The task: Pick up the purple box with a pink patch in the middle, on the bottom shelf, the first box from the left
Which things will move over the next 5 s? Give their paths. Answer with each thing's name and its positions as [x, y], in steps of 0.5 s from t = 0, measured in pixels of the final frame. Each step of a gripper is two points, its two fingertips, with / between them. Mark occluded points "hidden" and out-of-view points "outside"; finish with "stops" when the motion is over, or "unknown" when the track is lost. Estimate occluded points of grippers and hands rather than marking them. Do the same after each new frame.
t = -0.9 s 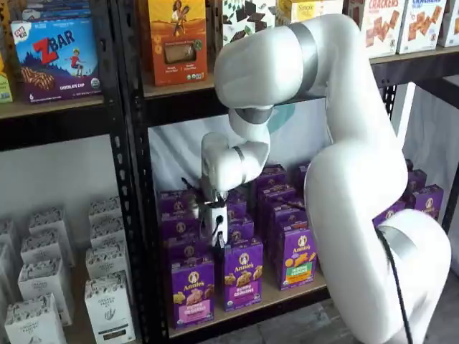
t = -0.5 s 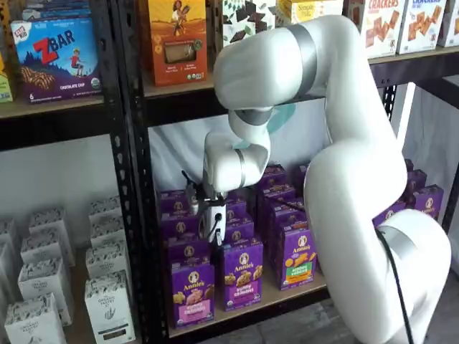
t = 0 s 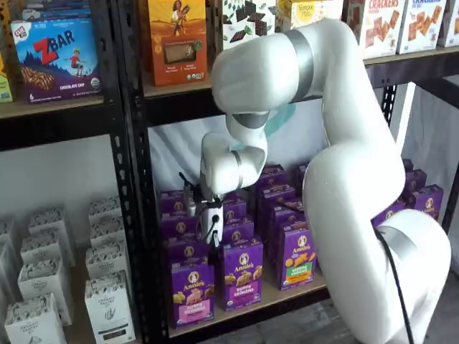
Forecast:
white gripper with black fingers: [214, 261]/[209, 246] [213, 268]/[208, 252] [212, 274]/[207, 258] [211, 279]/[206, 263] [210, 282]/[204, 266] [209, 283]/[204, 267] [209, 283]/[204, 267] [209, 284]/[203, 268] [208, 284]/[204, 271] [207, 283]/[204, 273] [207, 282]/[205, 274]

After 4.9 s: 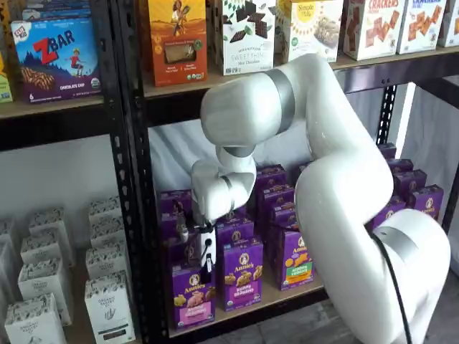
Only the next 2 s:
purple box with pink patch: [193, 295] [194, 296] [202, 296] [207, 295] [212, 292]
white gripper with black fingers: [207, 282]/[204, 274] [207, 282]/[205, 274] [215, 281]/[213, 273] [221, 278]/[219, 270] [227, 274]/[224, 267]

